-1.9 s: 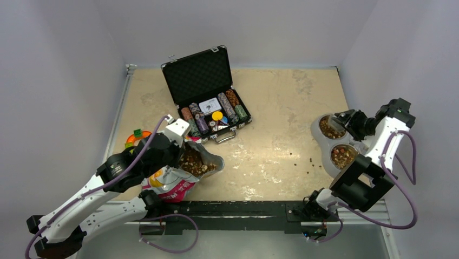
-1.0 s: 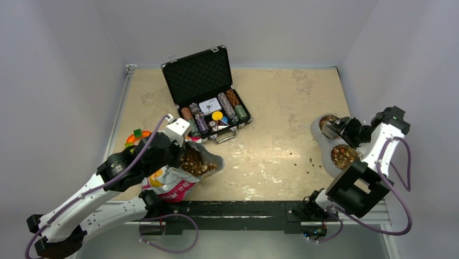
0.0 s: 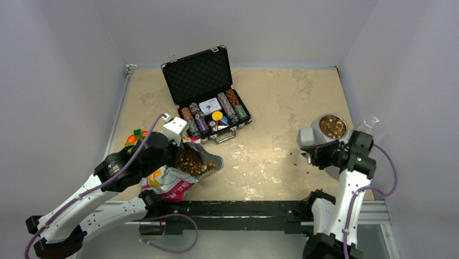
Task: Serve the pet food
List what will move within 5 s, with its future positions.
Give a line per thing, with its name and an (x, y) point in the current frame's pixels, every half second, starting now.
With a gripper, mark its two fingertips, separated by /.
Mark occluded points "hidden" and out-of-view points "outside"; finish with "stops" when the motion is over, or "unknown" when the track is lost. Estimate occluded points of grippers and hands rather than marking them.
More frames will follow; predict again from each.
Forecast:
printed pet food bag: (181, 171) (179, 172) (179, 172) (179, 172) (179, 172) (180, 173) (212, 174) (227, 174) (226, 176) (239, 167) (252, 171)
metal scoop: (307, 141) (281, 135) (271, 131) (272, 134) stops
robot's left gripper: (183, 149)/(183, 149) (181, 151)/(181, 151) (180, 150)/(180, 150) (182, 151)/(182, 151) (182, 152)/(182, 152) (181, 153)/(181, 153) (213, 153)/(213, 153) (213, 148)/(214, 150) (220, 138)/(232, 149) (219, 136)/(232, 148) (237, 144)/(247, 152)
robot's right gripper: (302, 149)/(303, 152) (281, 147)/(282, 149) (273, 139)/(277, 143) (269, 130)/(287, 134) (192, 166)/(206, 153) (200, 153)/(200, 153) (227, 139)/(227, 139) (228, 135)/(228, 135) (234, 134)/(234, 134) (227, 103)/(227, 103) (281, 136)/(298, 141)

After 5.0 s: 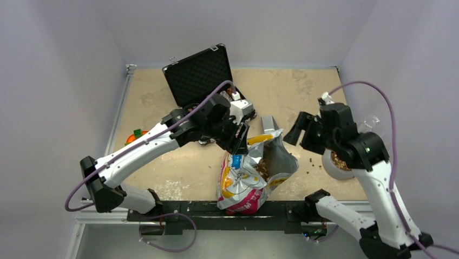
printed pet food bag: (253, 172) (250, 175) (241, 174) (236, 171) (233, 166) (231, 166) (230, 167) (230, 164) (238, 147) stops
robot's left gripper: (238, 145)/(247, 152) (242, 148)/(246, 152) (220, 143)/(234, 153) (217, 148)/(219, 149) (210, 147)/(210, 147) (209, 147)/(209, 147) (210, 148)/(210, 148) (196, 137)/(207, 145) (194, 133)/(209, 143) (201, 130)/(214, 142) (209, 136)/(209, 136)
robot's right gripper: (283, 138)/(300, 144) (267, 157)/(279, 156) (235, 151)/(245, 150) (228, 142)/(239, 141) (256, 110)/(271, 100) (246, 126)/(247, 114) (232, 134)/(230, 129) (234, 128)/(235, 128) (260, 116)/(260, 116) (258, 116)/(258, 116) (264, 116)/(264, 116)

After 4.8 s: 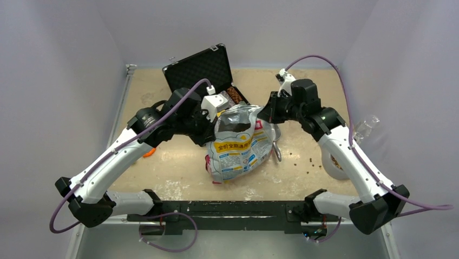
printed pet food bag: (240, 145) (237, 150) (234, 151) (232, 153) (233, 153) (232, 154) (231, 155) (227, 155) stops
robot's left gripper: (215, 138)/(215, 138) (201, 148)/(201, 148) (204, 144)/(204, 144) (198, 141)/(198, 141) (200, 143)/(200, 143) (198, 142)/(198, 142) (197, 143)/(197, 143) (196, 144)/(196, 144) (192, 143)/(192, 143) (168, 136)/(180, 131) (201, 155)/(208, 135)
robot's right gripper: (259, 115)/(259, 115) (264, 131)/(265, 129) (255, 138)/(258, 123) (263, 140)/(265, 126) (223, 148)/(218, 122) (230, 135)/(230, 134) (223, 141)/(221, 130) (208, 144)/(208, 144) (225, 136)/(225, 135) (225, 134)/(225, 134) (231, 140)/(231, 139)

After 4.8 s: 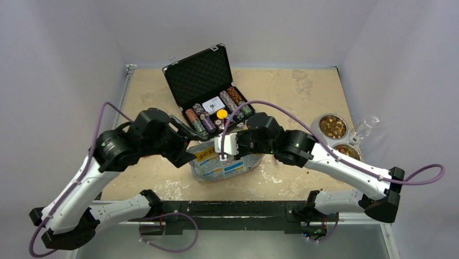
robot's left gripper: (196, 155)/(205, 138) (207, 151)/(209, 147) (202, 146)/(202, 146) (204, 144)/(204, 144) (201, 146)/(201, 146) (198, 146)/(198, 146) (197, 151)/(201, 138) (221, 143)/(221, 141) (218, 148)/(219, 140) (217, 144)/(218, 143) (217, 145)/(217, 145)
robot's right gripper: (229, 138)/(229, 138) (233, 146)/(232, 144) (226, 160)/(224, 137) (222, 141)/(222, 141) (233, 147)/(231, 133) (237, 145)/(236, 141) (242, 142)/(242, 142) (237, 148)/(237, 141) (225, 147)/(224, 139) (228, 144)/(228, 144) (220, 147)/(219, 140)

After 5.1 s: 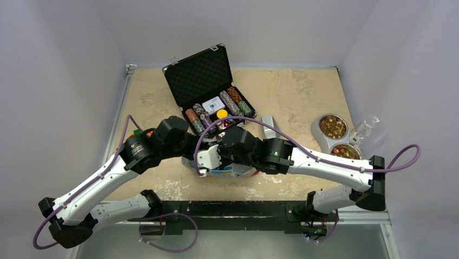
robot's left gripper: (217, 146)/(217, 146) (215, 147)/(215, 147) (212, 144)/(212, 144) (211, 143)/(211, 143) (207, 146)/(207, 146) (204, 149)/(204, 149) (205, 148)/(205, 148) (208, 151)/(211, 137) (222, 150)/(224, 142) (227, 145)/(227, 144) (194, 153)/(195, 134)
robot's right gripper: (219, 146)/(217, 139) (222, 143)/(221, 140) (237, 136)/(237, 133) (247, 134)/(247, 134) (257, 136)/(260, 125) (251, 151)/(256, 137) (243, 151)/(247, 135) (238, 144)/(238, 144) (241, 147)/(242, 147) (251, 152)/(251, 152) (253, 156)/(254, 145)

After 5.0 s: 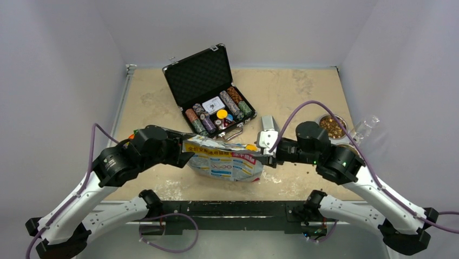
robot's left gripper: (194, 152)/(195, 135) (197, 140)/(197, 136) (197, 135)/(197, 135) (198, 138)/(198, 137) (206, 141)/(207, 134) (205, 139)/(206, 139) stops
robot's right gripper: (252, 157)/(254, 143) (221, 148)/(222, 134) (223, 142)/(223, 141) (221, 150)/(221, 150) (220, 151)/(220, 147) (211, 143)/(212, 138) (214, 140)/(214, 139) (224, 142)/(224, 140) (229, 143)/(230, 141) (238, 143)/(238, 143) (246, 144)/(246, 144)

